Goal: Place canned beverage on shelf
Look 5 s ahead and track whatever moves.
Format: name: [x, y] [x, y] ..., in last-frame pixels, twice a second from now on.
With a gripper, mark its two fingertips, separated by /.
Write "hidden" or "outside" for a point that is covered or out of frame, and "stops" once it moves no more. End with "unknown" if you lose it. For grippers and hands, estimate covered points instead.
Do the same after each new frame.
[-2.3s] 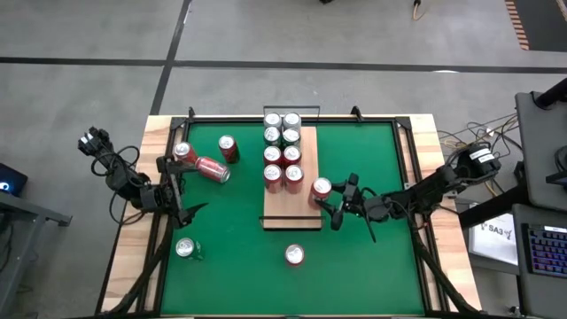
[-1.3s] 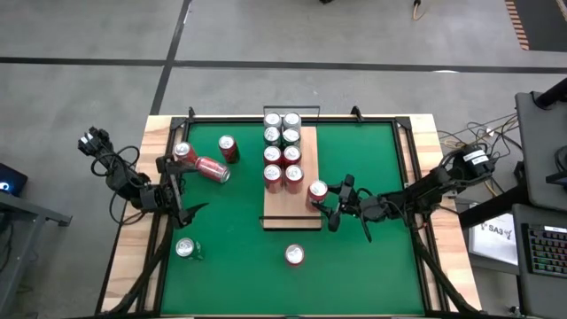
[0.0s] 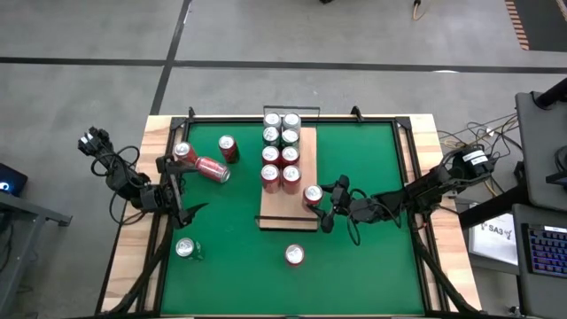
robot's right gripper: [306, 206]/[314, 188] [307, 205]/[314, 188] [306, 200]/[314, 183] [304, 197]/[312, 181] [304, 198]/[312, 181] [306, 194]/[315, 177] [309, 188]/[316, 175] [323, 197]/[323, 197] [320, 199]/[320, 199] [311, 199]/[311, 199] [308, 179]/[308, 179]

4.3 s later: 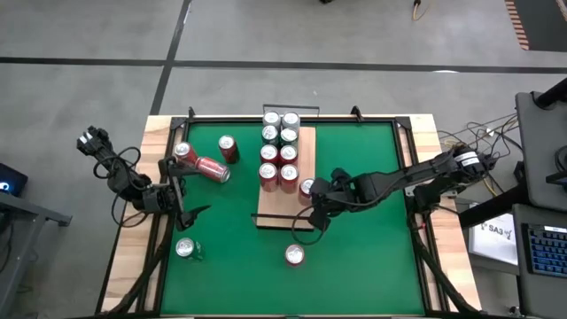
robot's left gripper: [202, 175]/[210, 206] [202, 175]/[210, 206] [202, 175]/[210, 205] [202, 175]/[210, 205] [202, 174]/[210, 205] [202, 174]/[210, 205] [202, 175]/[210, 205] [202, 174]/[210, 205] [202, 174]/[210, 205] [204, 186]/[209, 217] [208, 192]/[212, 217]
robot's right gripper: [315, 199]/[315, 199] [310, 188]/[310, 188] [305, 179]/[305, 179] [304, 181]/[304, 181] [305, 179]/[305, 179] [313, 185]/[313, 185] [308, 193]/[308, 193] [301, 187]/[301, 187] [307, 184]/[307, 184] stops

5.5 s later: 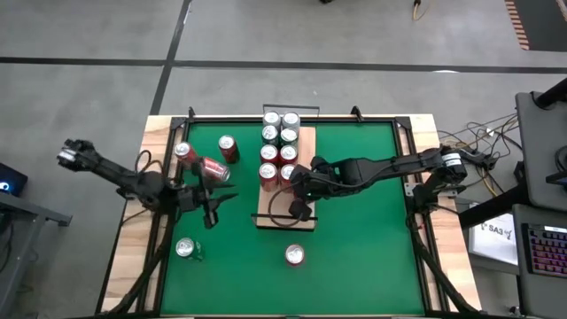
robot's left gripper: [235, 186]/[236, 193] [244, 179]/[244, 179] stops
robot's right gripper: [294, 190]/[294, 190] [295, 189]/[295, 189] [299, 185]/[299, 185] [298, 181]/[298, 181] [301, 181]/[301, 181] [303, 181]/[303, 181] [304, 178]/[304, 178] [306, 174]/[306, 174] [302, 176]/[302, 176] [309, 193]/[309, 193] [306, 191]/[306, 191]

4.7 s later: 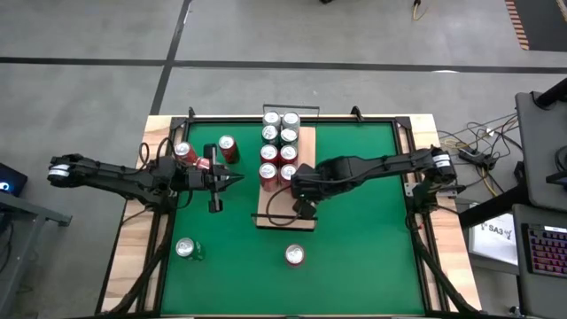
robot's left gripper: [244, 176]/[244, 176] [244, 176]/[244, 176] [244, 176]/[244, 176] [244, 177]/[244, 177] [246, 196]/[246, 196] [245, 198]/[245, 198] [221, 198]/[221, 198] [219, 180]/[219, 180] [221, 166]/[221, 167] [220, 160]/[220, 175] [219, 163]/[217, 181]

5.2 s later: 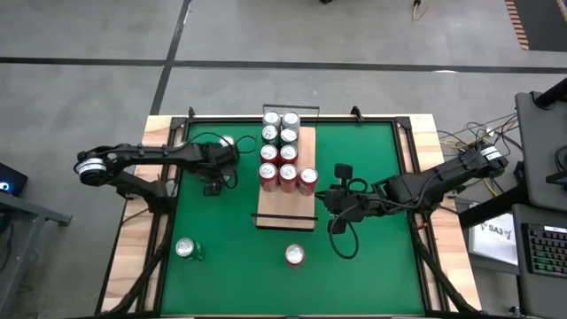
red soda can with blue logo: hidden hidden hidden [236, 159] [247, 185] [258, 207] [261, 215] [257, 216] [246, 225] [244, 235] [245, 233]
robot's left gripper: [219, 165]/[218, 182] [219, 164]/[219, 179] [223, 150]/[228, 166] [235, 148]/[236, 169] [245, 178]/[245, 201] [249, 192]/[249, 216] [256, 202]/[254, 227] [253, 204]/[251, 230] [243, 208]/[239, 234] [237, 220]/[231, 247] [238, 220]/[232, 246]
robot's right gripper: [314, 195]/[314, 195] [314, 194]/[314, 194] [314, 196]/[314, 196] [309, 196]/[309, 196] [304, 198]/[304, 198] [299, 207]/[299, 207] [294, 220]/[293, 212] [283, 219]/[286, 194] [284, 234]/[283, 206] [287, 243]/[282, 215] [274, 241]/[275, 214]

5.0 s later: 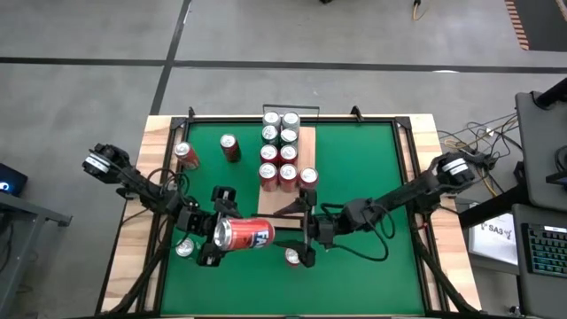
red soda can with blue logo: [245, 233] [245, 232] [245, 231] [244, 231] [258, 215] [273, 189] [298, 160] [321, 138] [321, 147] [318, 151] [317, 151]
robot's left gripper: [238, 220]/[232, 246] [239, 218]/[234, 245] [239, 218]/[234, 244] [244, 210]/[237, 246] [253, 198]/[255, 231] [249, 179]/[257, 210] [237, 176]/[247, 205] [227, 167]/[239, 197] [226, 161]/[239, 187] [225, 161]/[239, 185] [223, 158]/[238, 181]
robot's right gripper: [274, 241]/[275, 214] [262, 246]/[264, 216] [258, 242]/[259, 217] [257, 242]/[257, 219] [273, 228]/[272, 204] [286, 203]/[287, 179] [315, 178]/[320, 156] [325, 145]/[335, 131] [321, 152]/[331, 142] [315, 155]/[325, 145] [314, 154]/[324, 145]

